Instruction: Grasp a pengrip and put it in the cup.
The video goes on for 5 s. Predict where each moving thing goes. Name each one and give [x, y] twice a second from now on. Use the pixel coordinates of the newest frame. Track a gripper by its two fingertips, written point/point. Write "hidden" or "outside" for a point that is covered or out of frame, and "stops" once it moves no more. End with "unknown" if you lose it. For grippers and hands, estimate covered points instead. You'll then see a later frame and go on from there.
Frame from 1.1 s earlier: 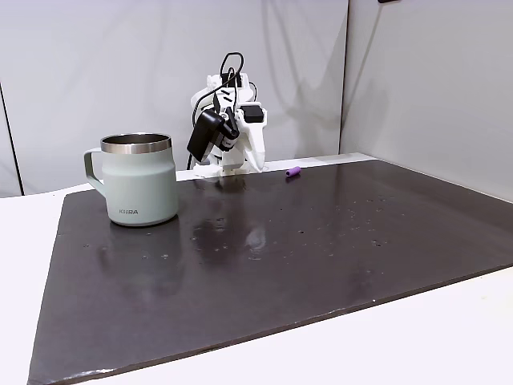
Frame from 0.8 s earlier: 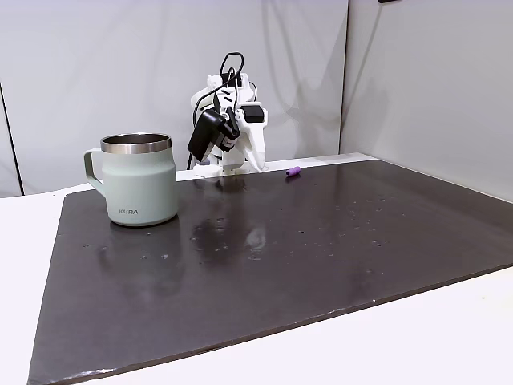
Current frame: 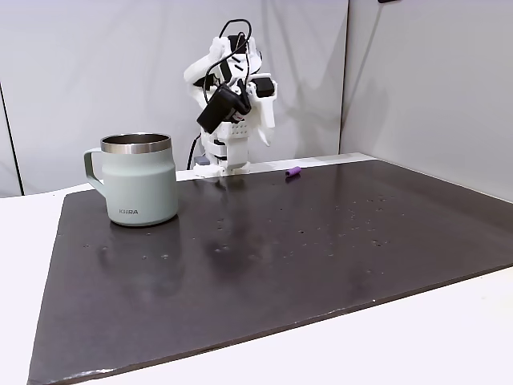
purple pen grip: [293, 171] [293, 171] [293, 171] [293, 171] [293, 171] [292, 171] [288, 170] [259, 154] [230, 138] [182, 120] [138, 99]
white robot gripper: [269, 146]/[272, 128] [287, 140]/[296, 138] [289, 149]/[303, 153] [287, 159]/[306, 165] [285, 168]/[309, 176] [288, 169]/[303, 175] [285, 168]/[291, 172] [258, 153]/[261, 156] [230, 138]/[232, 140] [183, 120]/[184, 122] [139, 99]/[139, 102]

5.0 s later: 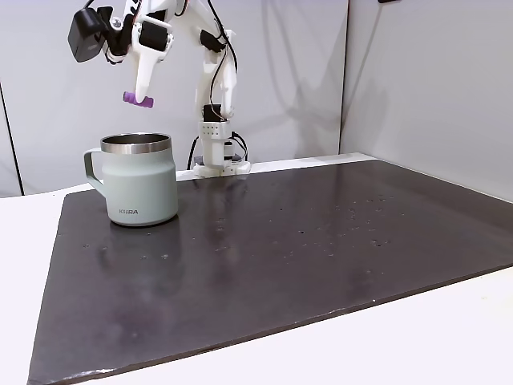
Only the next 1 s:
purple pen grip: [138, 99] [122, 89] hidden
white robot gripper: [139, 99]/[139, 102] [124, 89]/[122, 91] [115, 89]/[119, 75]

